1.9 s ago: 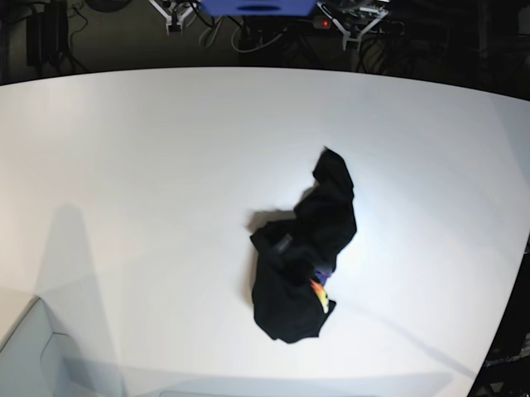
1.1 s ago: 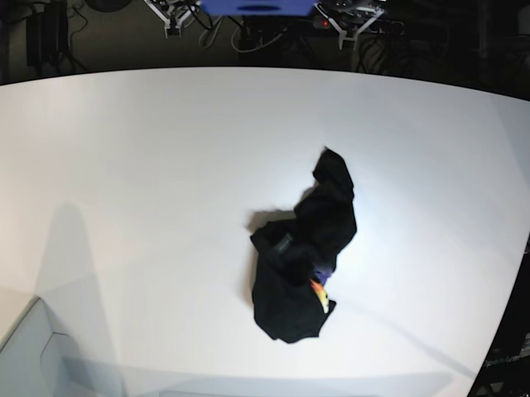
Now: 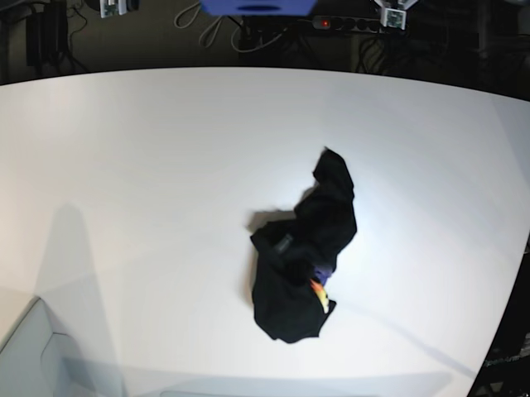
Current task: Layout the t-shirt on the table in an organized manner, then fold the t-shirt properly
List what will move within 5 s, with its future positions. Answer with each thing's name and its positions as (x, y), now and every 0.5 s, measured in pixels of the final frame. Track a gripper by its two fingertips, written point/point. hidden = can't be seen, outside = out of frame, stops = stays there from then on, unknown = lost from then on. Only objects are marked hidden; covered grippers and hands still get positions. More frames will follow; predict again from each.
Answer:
black t-shirt: (304, 252) (304, 252) (304, 252) (304, 252) (304, 252) (320, 240) (334, 223) (337, 217) (339, 216) (347, 212) (323, 237)
robot's left gripper: (376, 15)/(376, 15) (395, 69)/(395, 69) (397, 110)/(387, 109) (397, 159)/(363, 162) (349, 176)/(317, 178) (371, 166)/(370, 166) (396, 147)/(394, 147) (391, 131)/(390, 131) (391, 132)/(389, 132) (433, 153)/(432, 154) (468, 222)/(466, 222)
robot's right gripper: (136, 7)/(134, 7) (128, 66)/(127, 67) (145, 130)/(135, 129) (199, 126)/(171, 129) (197, 122)/(169, 127) (207, 163)/(178, 169) (291, 196)/(252, 207) (343, 228)/(306, 244) (332, 239)/(309, 249) (275, 282)/(273, 282) (179, 309)/(178, 308)

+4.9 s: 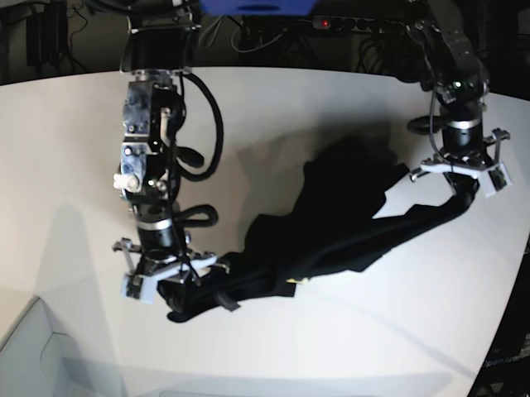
black t-shirt: (325, 232) (319, 261) (340, 293) (360, 326) (335, 306) (285, 259) (267, 245) (261, 240) stops
robot's left gripper: (464, 206)/(462, 207) (455, 314)/(453, 315) outside outside (440, 299)/(438, 299) (329, 180)/(328, 181) (299, 164)/(285, 161) (426, 209)/(396, 217) (505, 207)/(477, 224) (473, 234)/(443, 246) (445, 249)/(435, 253)
robot's right gripper: (179, 309)/(178, 308) (195, 371)/(193, 371) outside outside outside (101, 310)/(99, 309) (93, 265)/(74, 255) (143, 215)/(115, 207) (253, 162)/(216, 164) (251, 136)/(214, 138) (297, 108)/(260, 117)

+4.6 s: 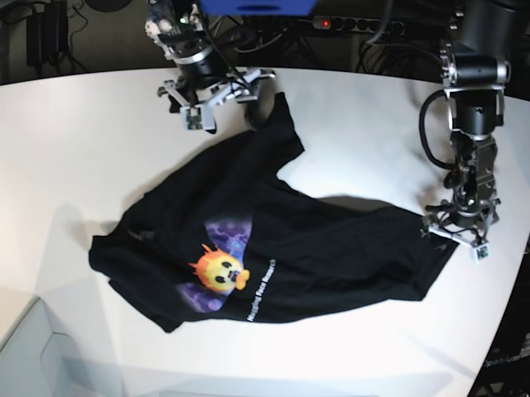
black t-shirt: (261, 240) (261, 240) (262, 240) (269, 256) (286, 295) (302, 335) (323, 302) (319, 248) (311, 249) (304, 250) (302, 250)
robot's left gripper: (466, 237)/(437, 249) (441, 250)/(439, 251) (447, 241)/(446, 242) (475, 236)/(474, 236) (520, 358)/(518, 359) outside outside (468, 324)/(467, 325) (490, 335)/(471, 351) (504, 260)/(480, 279) (488, 175)/(465, 192)
robot's right gripper: (257, 128)/(220, 132) (298, 110)/(261, 119) (297, 127)/(266, 135) (200, 193)/(198, 193) (154, 303)/(152, 303) outside outside (200, 373)/(198, 373) (197, 389)/(176, 387) (136, 320)/(111, 314) (139, 217)/(114, 213)

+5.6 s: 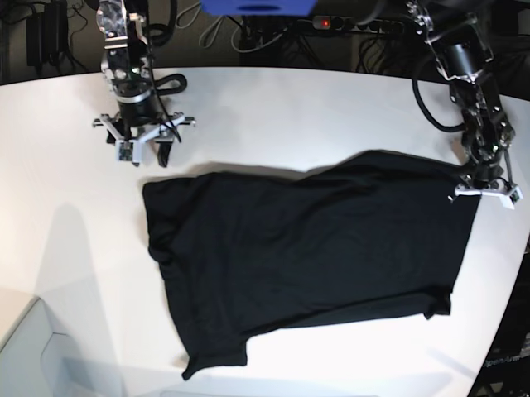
black t-shirt: (302, 250) (300, 249) (299, 252) (298, 268) (298, 274) (297, 274) (296, 274) (296, 274) (296, 273) (290, 268) (296, 227)
robot's left gripper: (472, 195)/(471, 196) (472, 199)/(470, 200) (490, 219)/(489, 220) (488, 257)/(487, 259) (483, 257)/(482, 259) (483, 220)/(472, 237) (486, 235)/(475, 252) (470, 243)/(461, 254) (467, 247)/(466, 248) (478, 263)/(477, 264) (496, 198)/(495, 199)
robot's right gripper: (166, 168)/(142, 167) (162, 197)/(139, 196) (159, 195)/(156, 195) (160, 279)/(158, 280) (183, 306)/(169, 308) (173, 249)/(146, 254) (178, 218)/(152, 222) (184, 232)/(158, 235) (174, 227)/(173, 227) (123, 236)/(121, 236) (144, 143)/(143, 144)

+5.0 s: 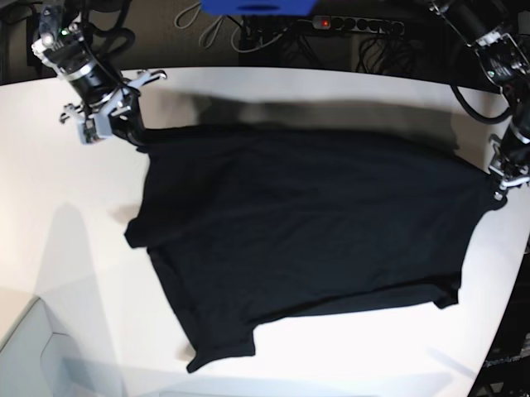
black t-shirt: (296, 227) (294, 203) (293, 201) (296, 199) (296, 199) (296, 199) (293, 201) (284, 201) (273, 201) (263, 202) (263, 202)
robot's left gripper: (496, 198)/(495, 199) (494, 176)/(493, 177) (499, 172)/(496, 179) (522, 193)/(513, 224) (461, 247)/(448, 276) (455, 257)/(435, 285) (464, 264)/(444, 292) (443, 248)/(419, 272) (438, 279)/(409, 300) (404, 295)/(371, 309) (392, 341)/(357, 356)
robot's right gripper: (144, 143)/(143, 144) (220, 77)/(218, 78) (180, 84)/(153, 98) (157, 168)/(129, 180) (180, 263)/(167, 266) (165, 258)/(151, 258) (166, 249)/(161, 249) (116, 235)/(113, 235) (123, 254)/(102, 254) (129, 241)/(106, 241) (132, 225)/(108, 226)

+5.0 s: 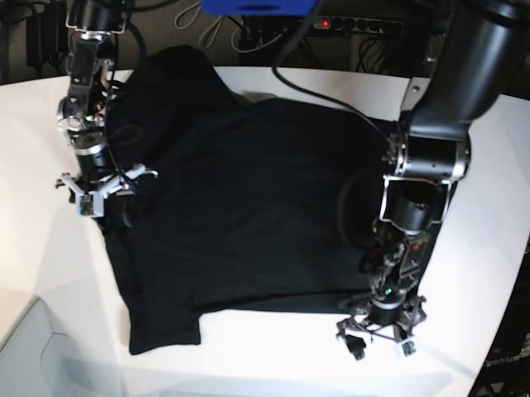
black t-shirt: (263, 202) (263, 202) (263, 202) (271, 195) (280, 186) (290, 182) (289, 182) (286, 183) stops
robot's left gripper: (392, 341)/(357, 356) (391, 272)/(357, 284) (399, 242)/(365, 251) (426, 207)/(394, 220) (439, 184)/(407, 198) (451, 184)/(420, 200) (452, 184)/(421, 199) (453, 204)/(421, 220) (456, 250)/(428, 270) (444, 256)/(417, 278) (426, 300)/(426, 300)
robot's right gripper: (132, 225)/(108, 226) (161, 223)/(136, 226) (175, 209)/(151, 213) (172, 199)/(149, 202) (170, 156)/(147, 162) (178, 222)/(154, 227) (172, 244)/(151, 246) (134, 254)/(111, 252) (213, 175)/(189, 182) (207, 158)/(183, 165) (204, 158)/(180, 165)

